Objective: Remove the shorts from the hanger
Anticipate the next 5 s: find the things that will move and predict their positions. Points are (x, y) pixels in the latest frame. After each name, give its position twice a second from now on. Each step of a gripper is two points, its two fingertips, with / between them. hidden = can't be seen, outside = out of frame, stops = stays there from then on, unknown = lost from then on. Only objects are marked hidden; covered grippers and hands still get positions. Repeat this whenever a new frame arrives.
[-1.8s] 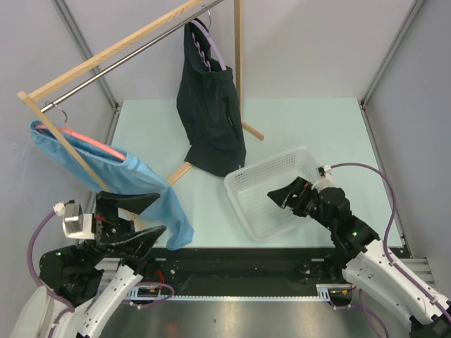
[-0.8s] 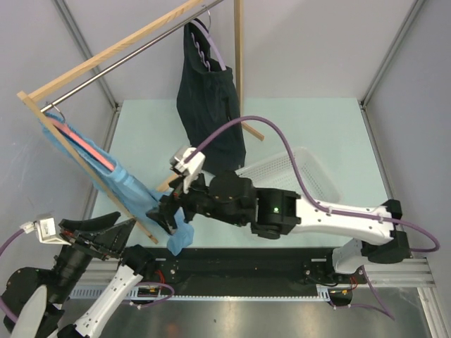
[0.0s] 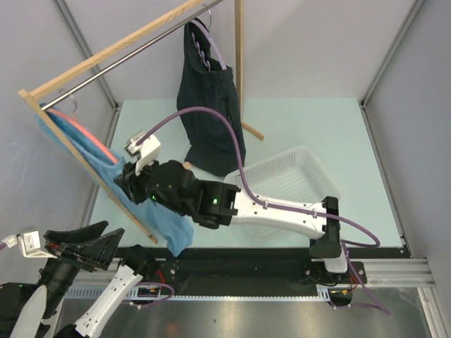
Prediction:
light blue shorts: (118, 180) (126, 161) (136, 146) (148, 144) (152, 142) (168, 158) (188, 184) (201, 206) stops
pink hanger: (82, 135) (106, 106) (127, 84) (138, 81) (142, 79) (154, 103) (169, 143) (180, 176) (177, 181) (173, 182) (171, 182)
robot's left gripper: (106, 219)/(122, 226) (106, 220)/(121, 227) (110, 219)/(125, 226) (114, 218)/(130, 225) (116, 218)/(131, 224) (119, 218)/(133, 225) (133, 208)/(147, 216) (154, 174)/(170, 178) (169, 162)/(184, 165) (176, 161)/(178, 161) (172, 158)/(174, 158)
robot's right gripper: (116, 178)/(120, 175) (128, 143)/(131, 143) (153, 133)/(155, 133) (164, 127)/(167, 126) (168, 127)/(170, 127) (185, 130)/(187, 129) (197, 189)/(200, 186) (212, 210)/(215, 207) (208, 215)/(211, 211) (204, 216)/(217, 201) (201, 193)/(217, 180)

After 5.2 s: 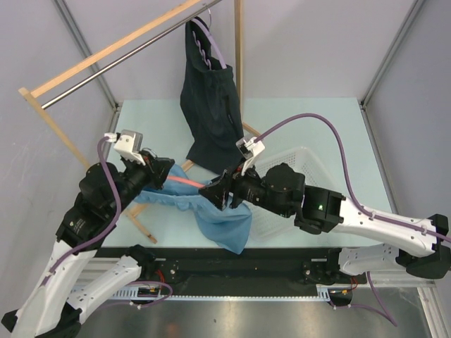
light blue shorts: (203, 207) (203, 207) (202, 207) (201, 208) (205, 214) (206, 217) (202, 204) (271, 141) (328, 161) (314, 169) (294, 174)
pink hanger: (171, 182) (171, 184) (173, 185) (180, 187) (189, 177) (177, 188) (161, 213) (172, 213) (175, 213) stops
robot's left gripper: (172, 158)/(174, 159) (172, 160)/(174, 161) (173, 163)/(175, 163) (164, 163)/(166, 163) (157, 151)/(158, 150) (171, 157)/(171, 157) (145, 171)/(146, 172) (154, 178)/(156, 178) (158, 179)/(159, 179) stops
robot's right gripper: (199, 189)/(210, 181) (199, 187)/(209, 180) (207, 183)/(208, 182) (223, 186)/(223, 186) (255, 209)/(255, 209) (216, 191)/(216, 191) (214, 157)/(214, 157) (314, 59)/(314, 59) (325, 58)/(325, 58) (300, 52)/(300, 52) (325, 109)/(325, 109)

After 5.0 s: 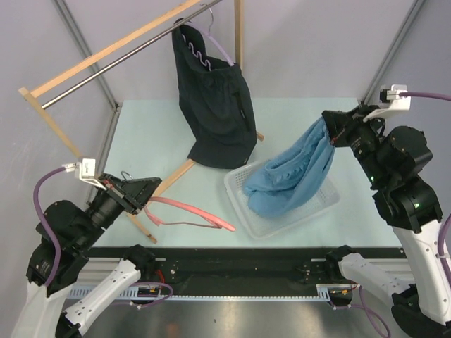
light blue shorts: (292, 175) (282, 192) (280, 197) stops
pink hanger: (178, 211) (186, 208) (193, 207) (195, 203) (196, 196) (192, 196) (188, 185) (180, 141) (173, 102) (162, 89) (139, 89)
robot's left gripper: (159, 176)/(160, 176) (167, 175)/(169, 175) (172, 176)/(174, 176) (174, 174)/(176, 175) (183, 168)/(185, 168) (182, 170)/(184, 170) (166, 170)/(184, 173) (158, 191)/(170, 198) (163, 208)/(172, 215) (151, 208)/(160, 214) (151, 208)/(159, 214)
robot's right gripper: (325, 110)/(325, 110) (271, 149)/(271, 149) (258, 198)/(258, 198) (253, 195)/(273, 197) (259, 196)/(270, 189) (222, 219)/(232, 207) (236, 207)/(238, 205) (227, 183)/(229, 181) (208, 146)/(210, 145) (196, 135)/(198, 134) (176, 131)/(177, 130)

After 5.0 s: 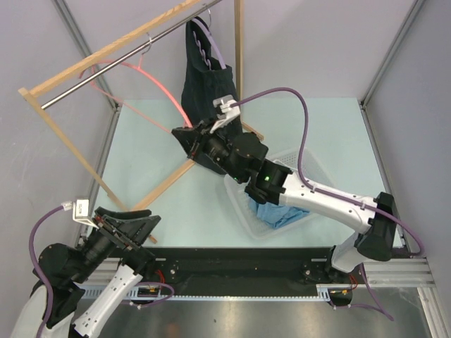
pink hanger: (139, 89) (95, 129) (86, 146) (88, 155) (86, 157) (84, 153) (83, 152) (80, 152) (83, 154) (85, 154) (92, 154)
dark shorts: (212, 106) (212, 106) (212, 106) (212, 106) (212, 106) (212, 106) (209, 106) (205, 106) (195, 111) (195, 112) (200, 132)
purple hanger: (209, 45) (209, 45) (208, 46) (209, 45) (209, 45) (209, 45) (207, 45) (194, 48) (181, 58) (186, 56) (187, 84)
robot's left gripper: (150, 209)/(159, 214) (145, 210)/(155, 215) (133, 208)/(144, 215) (116, 207)/(126, 224) (102, 199)/(112, 225) (105, 203)/(114, 231) (106, 208)/(114, 236) (115, 205)/(124, 230) (126, 203)/(134, 225) (126, 204)/(133, 226) (126, 195)/(133, 217)
robot's right gripper: (173, 131)/(175, 130) (138, 163)/(139, 162) (124, 191)/(140, 172) (174, 194)/(199, 173) (218, 133)/(246, 127) (205, 83)/(233, 77) (206, 71)/(219, 68) (200, 76)/(203, 75) (192, 85)/(194, 85) (195, 80)/(196, 81) (194, 116)/(195, 116)

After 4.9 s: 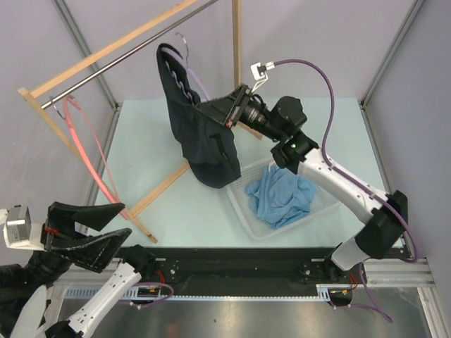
pink hanger: (92, 154) (93, 156) (95, 152) (97, 151) (95, 149) (93, 146) (93, 145) (93, 144) (93, 146) (93, 147) (93, 149)
dark shorts: (200, 125) (203, 188) (206, 188) (206, 190) (206, 192) (208, 197) (207, 198) (207, 198) (208, 198) (211, 200) (211, 201)
purple hanger: (187, 76) (180, 148) (184, 144) (181, 148) (181, 151) (180, 153) (178, 156) (178, 159) (180, 160) (195, 158) (199, 158)
robot's left gripper: (124, 201)/(131, 224) (155, 143)/(171, 149) (158, 132)/(174, 136) (171, 137)/(183, 141) (185, 133)/(189, 135) (181, 134)/(181, 134) (174, 134)/(174, 134) (177, 140)/(177, 140) (170, 138)/(170, 138) (169, 133)/(169, 133) (170, 133)/(170, 133)
robot's right gripper: (196, 107)/(197, 107) (192, 172)/(194, 172) (196, 172)/(197, 171) (195, 173)/(196, 173) (194, 177)/(196, 177) (210, 179)/(223, 171) (212, 172)/(225, 166) (208, 168)/(215, 165) (218, 170)/(218, 170) (253, 203)/(253, 203) (248, 207)/(248, 207)

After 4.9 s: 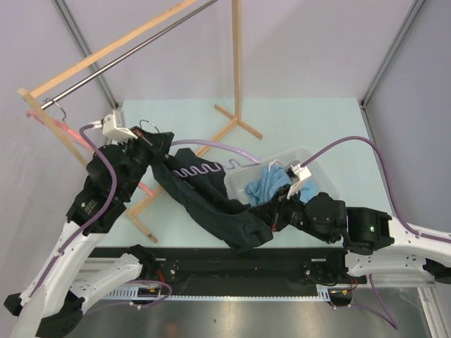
pink hanger: (93, 149) (95, 155) (88, 155) (85, 155) (83, 155) (84, 155) (86, 156) (89, 156) (91, 154) (94, 152) (94, 146)
dark shorts: (211, 201) (209, 202) (226, 173) (307, 155) (321, 151) (288, 143) (305, 166) (290, 147) (284, 171) (275, 191) (268, 196)
purple hanger: (201, 156) (180, 176) (180, 192) (181, 196) (185, 200) (191, 205) (198, 211) (198, 217) (197, 220) (200, 223) (210, 212)
robot's left gripper: (171, 132)/(171, 132) (160, 137)/(160, 137) (158, 152)/(158, 152) (159, 154)/(159, 154) (161, 155)/(161, 155) (176, 161)/(176, 161) (185, 168)/(185, 168) (185, 174)/(185, 174) (186, 177)/(186, 177) (192, 177)/(192, 177) (202, 174)/(202, 174)
robot's right gripper: (250, 208)/(250, 208) (232, 191)/(232, 191) (242, 133)/(242, 133) (384, 47)/(384, 47) (324, 47)/(324, 47) (325, 50)/(325, 50) (344, 84)/(344, 84) (307, 61)/(307, 61) (317, 116)/(317, 116) (282, 158)/(282, 158) (271, 182)/(271, 182)

